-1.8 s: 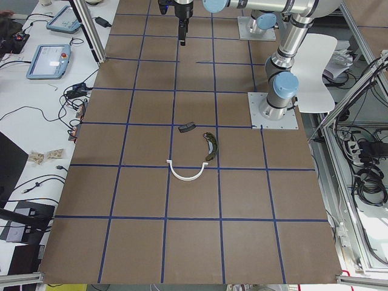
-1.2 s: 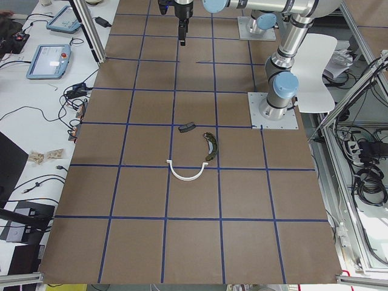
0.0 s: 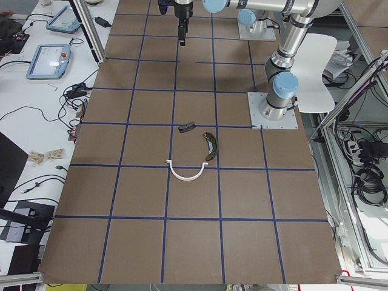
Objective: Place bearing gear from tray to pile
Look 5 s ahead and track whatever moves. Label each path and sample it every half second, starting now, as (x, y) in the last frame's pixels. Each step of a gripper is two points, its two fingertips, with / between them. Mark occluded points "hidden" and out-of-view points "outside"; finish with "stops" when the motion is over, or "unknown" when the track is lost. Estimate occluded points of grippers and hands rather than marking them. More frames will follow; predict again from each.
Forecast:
robot's right gripper: outside outside outside outside outside outside outside outside outside outside (173, 20)/(173, 19)

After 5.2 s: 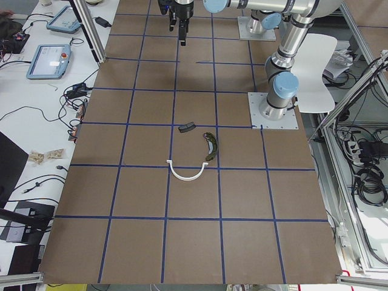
small black bearing gear: (171, 30) (170, 45) (169, 60) (169, 60) (169, 60) (169, 60) (169, 61) (168, 61) (167, 64) (169, 86) (170, 109)
robot's left gripper: (183, 46)/(186, 34) (183, 46)/(186, 33) (183, 44)/(185, 32) (174, 45)/(176, 33) (169, 52)/(171, 42) (168, 60)/(169, 51) (169, 65)/(169, 57) (169, 62)/(169, 61) (166, 66)/(166, 65) (165, 87)/(165, 85) (172, 121)/(172, 118)
robot's right gripper: (171, 34)/(171, 32) (170, 53)/(170, 52) (169, 44)/(168, 37) outside outside outside outside outside outside outside outside

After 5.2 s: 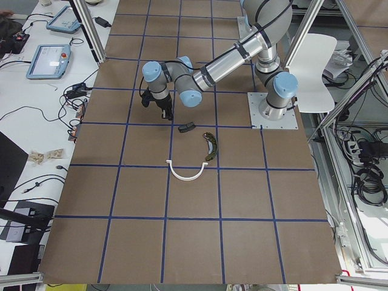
small black bearing gear: (170, 118) (173, 128) (176, 138) (178, 142) stops
robot's left gripper: (175, 132)/(175, 130) (177, 144)/(178, 139) (171, 139)/(175, 125) (165, 111)/(169, 98) (167, 82)/(169, 71) (169, 64)/(175, 55) (171, 57)/(179, 49) (172, 61)/(180, 53) (172, 61)/(179, 55) (175, 61)/(176, 60) (171, 59)/(173, 58)
robot's right gripper: (185, 8)/(186, 6) (177, 43)/(178, 41) (173, 57)/(175, 54) (168, 42)/(173, 34) (170, 3)/outside outside outside stops

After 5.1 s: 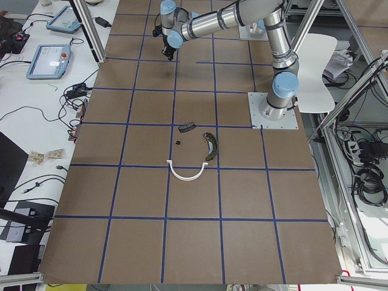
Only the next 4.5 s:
small black bearing gear: (170, 59) (166, 78) (167, 106) (171, 126) (177, 136) stops
robot's left gripper: (170, 60)/(172, 59) (165, 76)/(166, 74) (168, 106)/(168, 104) (174, 129)/(174, 127) (179, 137)/(180, 135) (180, 139)/(180, 136) (175, 140)/(178, 127) (168, 103)/(171, 91) (175, 62)/(176, 50) (181, 47)/(181, 34)

